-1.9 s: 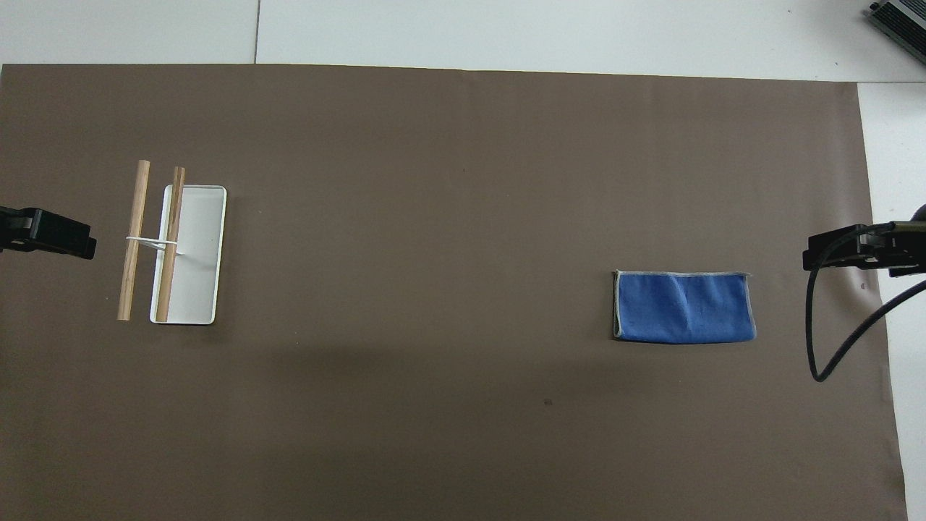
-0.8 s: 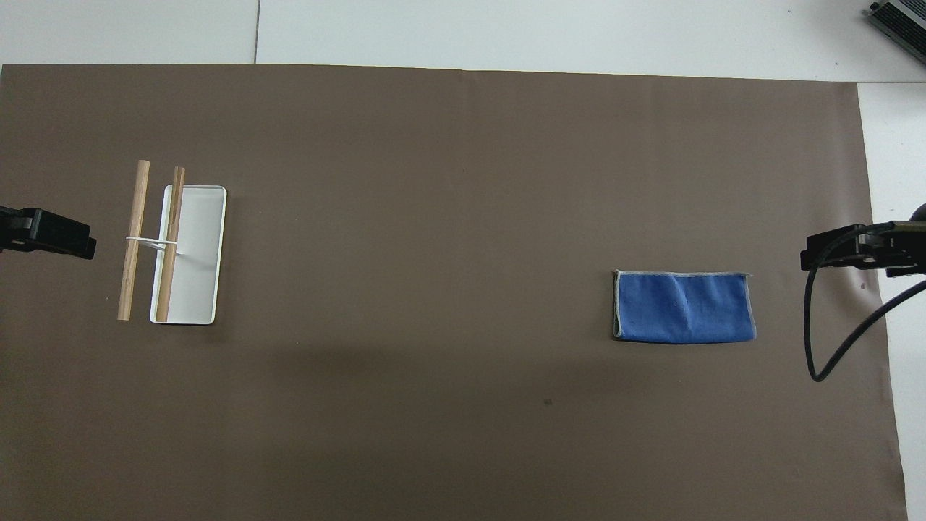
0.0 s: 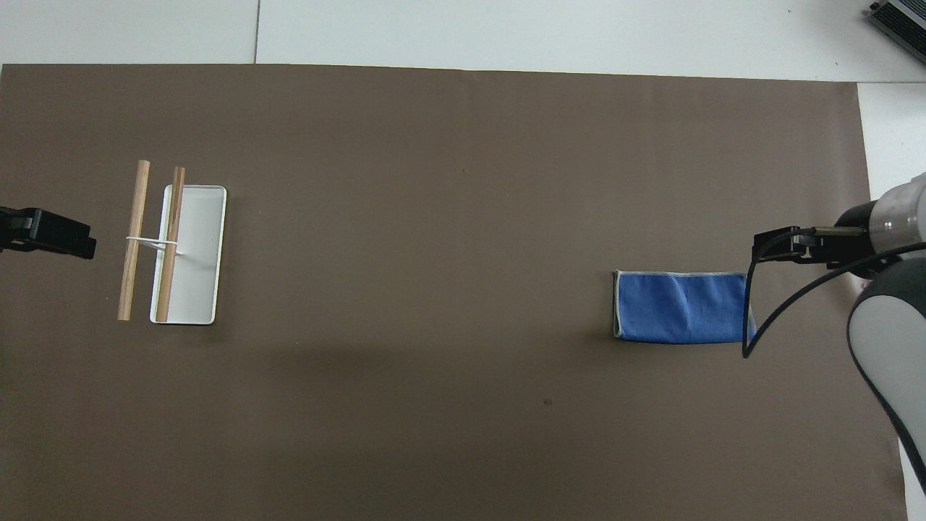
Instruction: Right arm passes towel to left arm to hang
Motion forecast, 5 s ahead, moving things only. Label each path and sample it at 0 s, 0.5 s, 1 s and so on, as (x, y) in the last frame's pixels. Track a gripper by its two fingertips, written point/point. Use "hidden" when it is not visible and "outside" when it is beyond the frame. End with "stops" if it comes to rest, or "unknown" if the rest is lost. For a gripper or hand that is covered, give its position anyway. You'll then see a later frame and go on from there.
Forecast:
blue towel: (684, 307) (684, 307) (684, 307) (684, 307) (684, 307) (684, 307) (684, 305) (674, 296) (642, 272) (604, 241) (566, 221)
robot's left gripper: (88, 248)/(3, 242) (88, 248)/(3, 242) (88, 248)/(3, 242) (88, 248)/(3, 242) (88, 248)/(3, 242) (88, 248)/(3, 242) (88, 248)/(3, 242) (88, 248)/(3, 242) (88, 248)/(3, 242) (93, 256)/(7, 249) (109, 268)/(24, 258)
robot's right gripper: (842, 266)/(770, 259) (779, 283)/(718, 282) (721, 299)/(668, 302) (711, 301)/(661, 305) (714, 301)/(664, 306) (711, 304)/(662, 310) (696, 303)/(673, 306) (676, 292)/(673, 293) (642, 260)/(640, 260) (609, 231)/(607, 230) (550, 217)/(549, 216)

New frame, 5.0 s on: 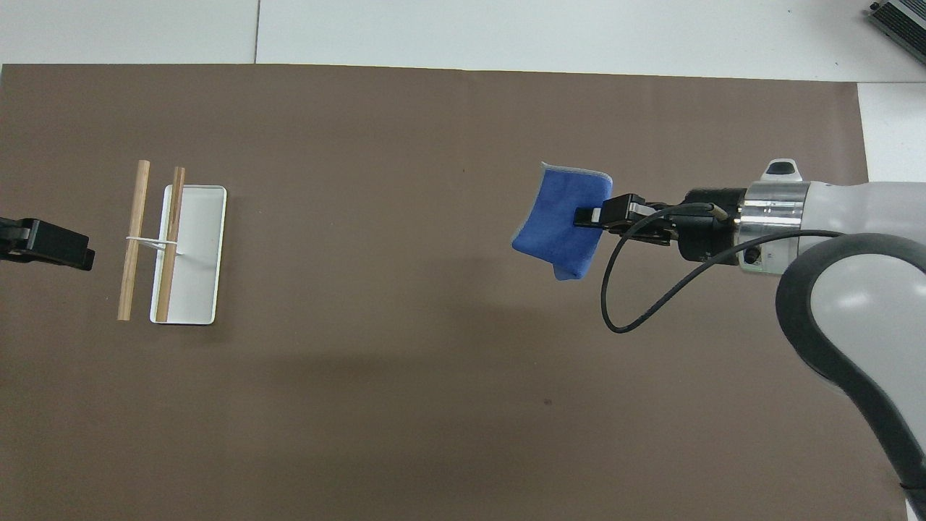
blue towel: (564, 220) (488, 211) (461, 218) (453, 218) (448, 217) (447, 216) (447, 216) (450, 212) (447, 207) (369, 196) (318, 177)
robot's left gripper: (113, 270)/(29, 260) (212, 256)/(135, 268) (302, 202)/(246, 250) (351, 185)/(319, 253) (401, 197)/(388, 272) (409, 182)/(405, 260) (412, 185)/(409, 261) (417, 215)/(417, 226) (408, 212)/(408, 214) (365, 187)/(365, 188) (227, 135)/(227, 136)
robot's right gripper: (547, 217)/(546, 216) (510, 209)/(509, 208) (484, 217)/(484, 215) (483, 217)/(483, 215) (471, 214)/(471, 212) (471, 213)/(471, 211) (471, 213)/(471, 211) (468, 208)/(468, 207) (468, 205)/(468, 199) (506, 205)/(503, 173) (580, 207)/(542, 187)

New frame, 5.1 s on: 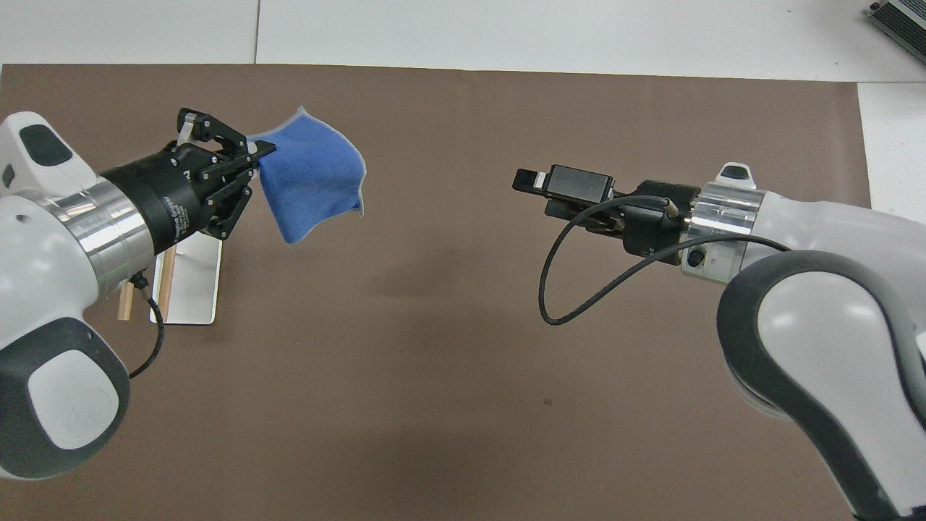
blue towel: (311, 174) (251, 174) (204, 159) (195, 163) (187, 165) (172, 175) (162, 194) (156, 203) (154, 207) (159, 208) (196, 211)
robot's left gripper: (212, 132)/(212, 134) (180, 125)/(180, 126) (159, 121)/(159, 123) (142, 119)/(142, 121) (138, 123)/(138, 125) (122, 139)/(122, 140) (102, 159)/(103, 160) (84, 180)/(85, 181) (85, 193)/(86, 194) (93, 195)/(94, 196) (166, 190)/(167, 191)
robot's right gripper: (598, 205)/(557, 187) (682, 196)/(626, 193) (725, 206)/(660, 205) (805, 215)/(733, 212) (909, 231)/(826, 223) outside/(895, 248) outside/(896, 257) outside/(894, 265) outside/(879, 260) outside/(863, 263) outside/(864, 271)

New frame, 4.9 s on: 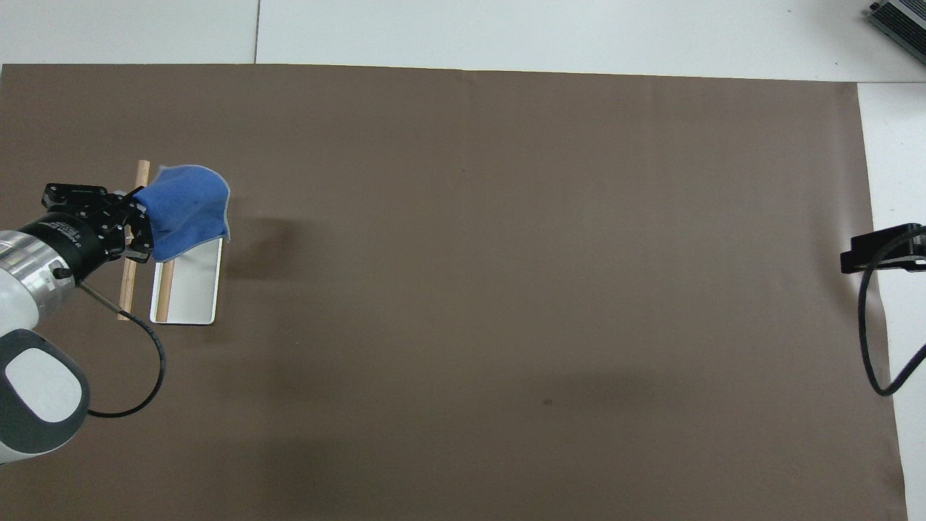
blue towel: (185, 210) (228, 216) (217, 219) (166, 219) (148, 222) (144, 227) (168, 227) stops
robot's left gripper: (151, 192)/(153, 192) (174, 195)/(175, 196) (111, 201)/(112, 201) (65, 210)/(67, 210) (57, 221)/(59, 222) (27, 222)/(56, 231) (3, 213)/(69, 238) (50, 173)/(110, 223) (191, 150)/(196, 221) (221, 158)/(168, 198) (176, 173)/(100, 177)
robot's right gripper: outside/(864, 270) outside/(860, 279) (925, 294)/(841, 288) (913, 304)/(830, 299) (916, 307)/(832, 301) (924, 307)/(840, 300) outside/(851, 284) (923, 266)/(841, 258) (918, 266)/(837, 258) (924, 264)/(841, 255) outside/(843, 250)

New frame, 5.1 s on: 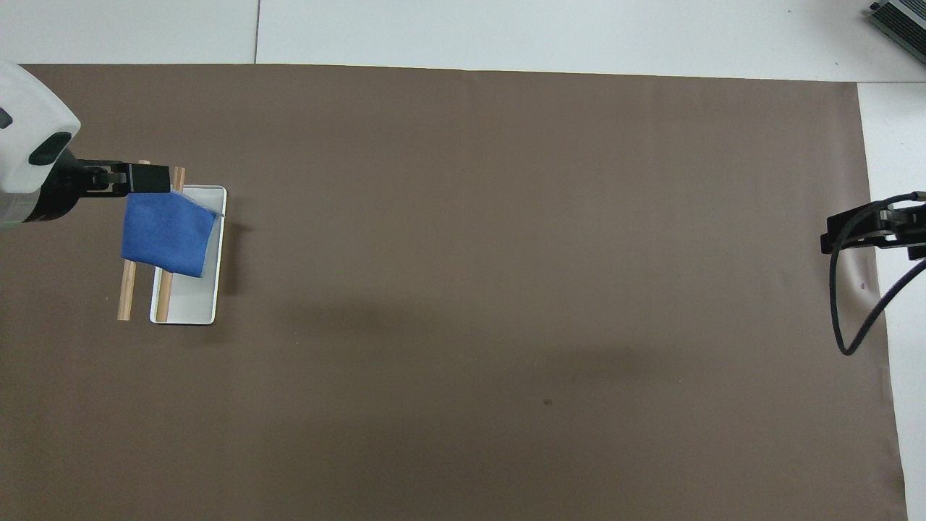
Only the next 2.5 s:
robot's left gripper: (168, 178)/(90, 179) (147, 215)/(65, 216) (120, 254)/(35, 249) (128, 267)/(43, 256) stops

